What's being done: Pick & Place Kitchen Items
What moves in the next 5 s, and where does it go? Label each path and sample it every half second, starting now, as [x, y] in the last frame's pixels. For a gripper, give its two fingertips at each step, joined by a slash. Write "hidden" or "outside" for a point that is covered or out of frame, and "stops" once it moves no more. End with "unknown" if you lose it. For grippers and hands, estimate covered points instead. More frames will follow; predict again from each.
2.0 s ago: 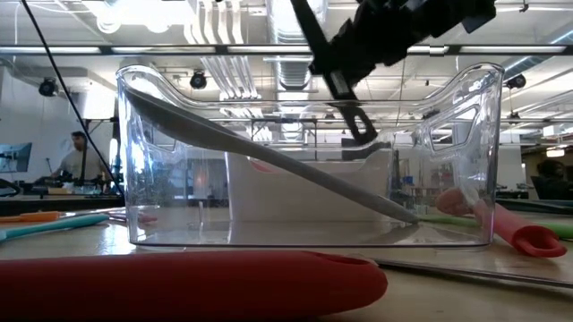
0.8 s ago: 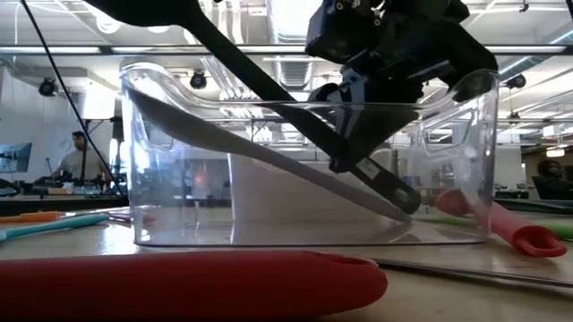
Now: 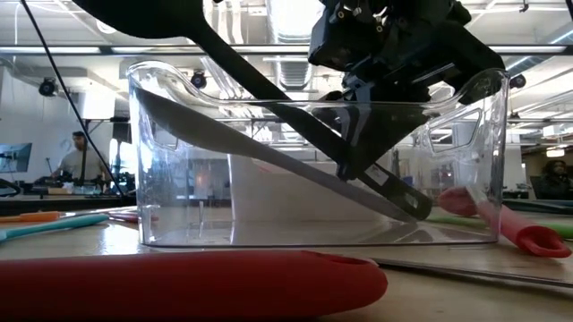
black slotted spatula: [228, 65] [189, 86] stops
orange knife: [23, 217] [23, 217] [23, 217] [23, 217] [23, 217] [23, 217] [23, 217] [23, 217] [25, 217] [37, 203] [52, 186]
robot's left gripper: outside outside outside [174, 56]/[170, 32] [103, 121]/[105, 112] [87, 163]/[86, 163] [85, 185]/[83, 186] [81, 199]/[78, 201] [73, 213]/[70, 216] [76, 214]/[76, 214] [80, 206]/[81, 206]
robot's right gripper: [348, 179]/[346, 179] [351, 170]/[340, 172] [337, 71]/[329, 77] [391, 34]/[386, 41] [390, 32]/[386, 37] [387, 33]/[384, 37] stops

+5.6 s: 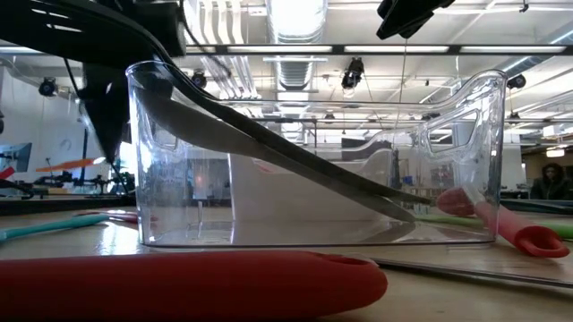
orange knife: [70, 165] [180, 116] [291, 68] [305, 78] [312, 81] [312, 69] [311, 61] [311, 59] [311, 58] [312, 59] [314, 50]
robot's left gripper: [114, 154]/[115, 154] [234, 65]/[235, 64] [292, 45]/[293, 43] [303, 59]/[303, 57] [308, 56]/[309, 54] [311, 38]/[311, 36] [309, 32]/[308, 30] [309, 33]/[308, 30] [309, 32]/[308, 29] [309, 32]/[308, 30] [311, 24]/[311, 21]
robot's right gripper: [383, 34]/[381, 37] [358, 40]/[358, 42] [336, 23]/[337, 25] [327, 23]/[330, 27] [317, 21]/[322, 33] [316, 19]/[317, 33] [312, 3]/[313, 16] [302, 11]/[304, 22] [302, 9]/[302, 11] [301, 1]/[302, 14] [302, 7]/[302, 11]

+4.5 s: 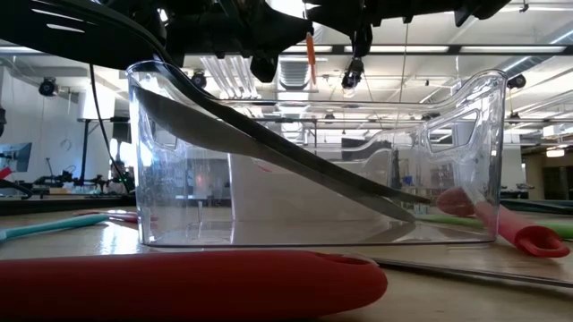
orange knife: [312, 59] [314, 50] [314, 52] [313, 73] [311, 98] [317, 165] [318, 184] hidden hidden hidden hidden
robot's left gripper: [309, 32]/[308, 30] [311, 24]/[311, 21] [311, 28]/[310, 23] [295, 48]/[293, 38] [254, 29]/[253, 15] [234, 3]/outside stops
robot's right gripper: [301, 1]/[302, 14] [302, 7]/[302, 11] [302, 9]/[302, 10] [304, 11]/[304, 13] [290, 78]/[291, 79] [287, 145]/[288, 146] [297, 159]/[297, 159] [296, 179]/[296, 180] [282, 166]/[286, 170] [282, 126]/[288, 134] [335, 73]/[338, 80]

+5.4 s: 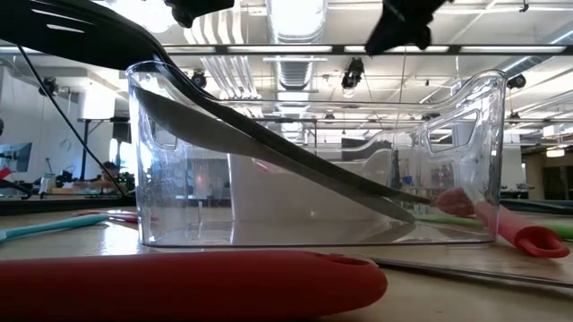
robot's right gripper: [365, 52]/[368, 56] [394, 110]/[401, 113] [403, 142]/[411, 145] [412, 173]/[424, 175] [402, 192]/[418, 194] [406, 187]/[420, 189] [411, 177]/[426, 179] [416, 185]/[428, 187] [414, 188]/[425, 190] [415, 196]/[429, 197] [426, 224]/[441, 223]

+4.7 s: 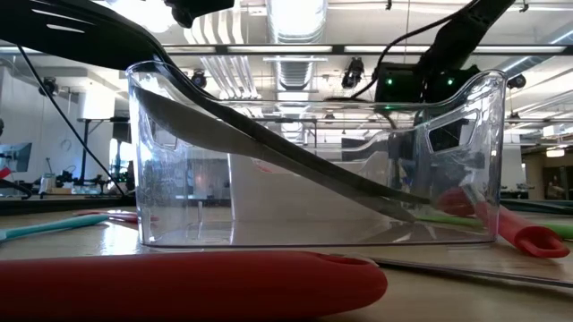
blue-handled knife: hidden hidden [419, 202] [399, 148] [378, 63] [368, 11] [350, 2] [344, 2] [340, 2] [331, 18] [318, 59]
robot's left gripper: [233, 3]/outside [233, 3]/outside [233, 3]/outside [233, 3]/outside [233, 3]/outside outside outside outside outside outside [293, 60]/[293, 60]
robot's right gripper: [419, 209]/[434, 210] [428, 219]/[435, 219] [426, 209]/[427, 209] [413, 146]/[414, 147] [393, 77]/[394, 78] [373, 29]/[374, 30] [347, 4]/[347, 5] outside/[339, 0] [339, 3]/[339, 5] [351, 9]/[353, 20] [388, 49]/[390, 60]

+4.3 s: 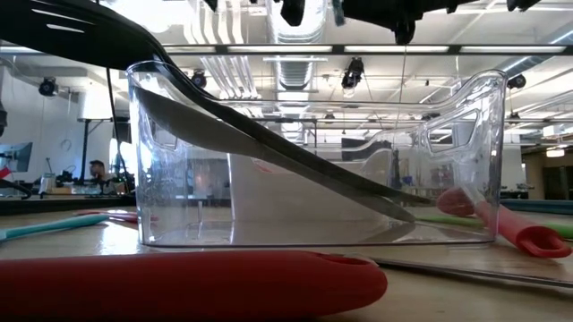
blue-handled knife: [336, 2] [323, 42] [311, 83] [315, 117] [324, 148] [328, 166] hidden hidden hidden hidden hidden
robot's left gripper: outside [297, 36]/[297, 35] [291, 100]/[291, 100] [296, 135]/[295, 136] [288, 166]/[286, 166] [293, 182]/[292, 182] [270, 191]/[269, 191] [272, 192]/[271, 193] [276, 190]/[271, 192] [283, 120]/[280, 121] [272, 27]/[273, 23]
robot's right gripper: [341, 9]/[342, 14] [378, 27]/[380, 41] [396, 77]/[400, 84] [415, 73]/[421, 79] [423, 62]/[428, 69] stops

